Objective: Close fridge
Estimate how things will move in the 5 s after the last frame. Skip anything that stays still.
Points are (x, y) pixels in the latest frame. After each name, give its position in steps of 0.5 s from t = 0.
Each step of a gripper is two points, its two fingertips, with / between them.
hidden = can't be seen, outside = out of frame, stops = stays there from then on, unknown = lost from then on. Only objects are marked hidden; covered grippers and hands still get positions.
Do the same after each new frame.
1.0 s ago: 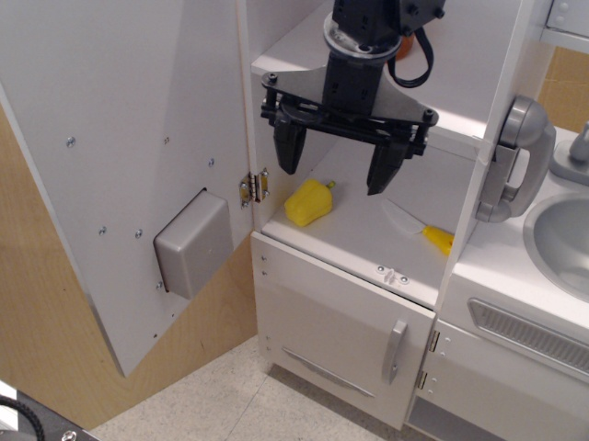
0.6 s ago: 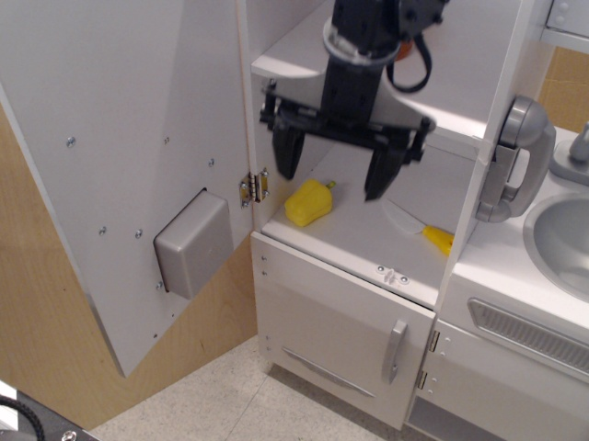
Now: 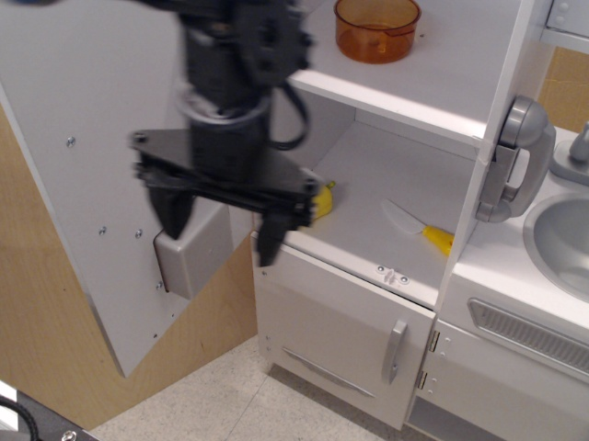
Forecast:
white fridge door: (143, 147) (143, 147) (143, 147) (143, 147) (143, 147) (144, 148) (161, 154) (234, 158) (331, 156) (355, 144) (360, 135)
black robot gripper: (174, 238)/(264, 266) (66, 272)/(155, 307) outside outside outside outside (13, 91)/(50, 108) (92, 96)/(160, 114) (202, 96)/(271, 110) (230, 82)/(298, 93) (250, 61)/(317, 67)

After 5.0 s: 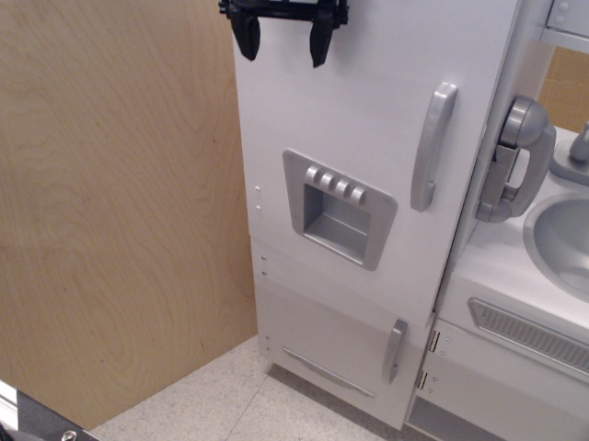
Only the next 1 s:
black robot gripper: (250, 61)/(317, 67) (251, 51)/(317, 57) (249, 74)/(315, 82)

